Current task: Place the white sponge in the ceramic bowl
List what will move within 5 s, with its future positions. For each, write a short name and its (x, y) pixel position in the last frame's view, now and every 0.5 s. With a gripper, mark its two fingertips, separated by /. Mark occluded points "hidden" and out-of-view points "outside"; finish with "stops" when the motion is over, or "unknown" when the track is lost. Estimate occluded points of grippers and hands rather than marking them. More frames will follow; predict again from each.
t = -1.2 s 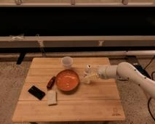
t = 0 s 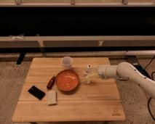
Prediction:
robot's right gripper: (84, 78)/(92, 66) (84, 78)/(92, 66) (84, 77)/(92, 66) (83, 76)/(87, 60) (78, 86)/(76, 67) (74, 98)/(65, 82) (70, 99)/(57, 87) (66, 105)/(52, 96) (66, 105)/(51, 96) (64, 102)/(48, 96) (58, 99)/(41, 96)

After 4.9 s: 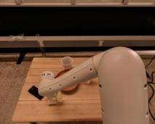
white sponge: (52, 98) (52, 98) (52, 98) (52, 98) (52, 98) (53, 97) (55, 94) (60, 87) (64, 81) (64, 79) (66, 81)
robot's right gripper: (59, 99)/(42, 95) (57, 99)/(41, 97) (59, 100)/(43, 97) (59, 101)/(43, 98) (56, 101)/(47, 100) (53, 100)/(52, 100) (54, 96)/(53, 96) (60, 87)/(59, 87) (68, 84)/(58, 81) (71, 82)/(56, 77) (74, 80)/(59, 75)

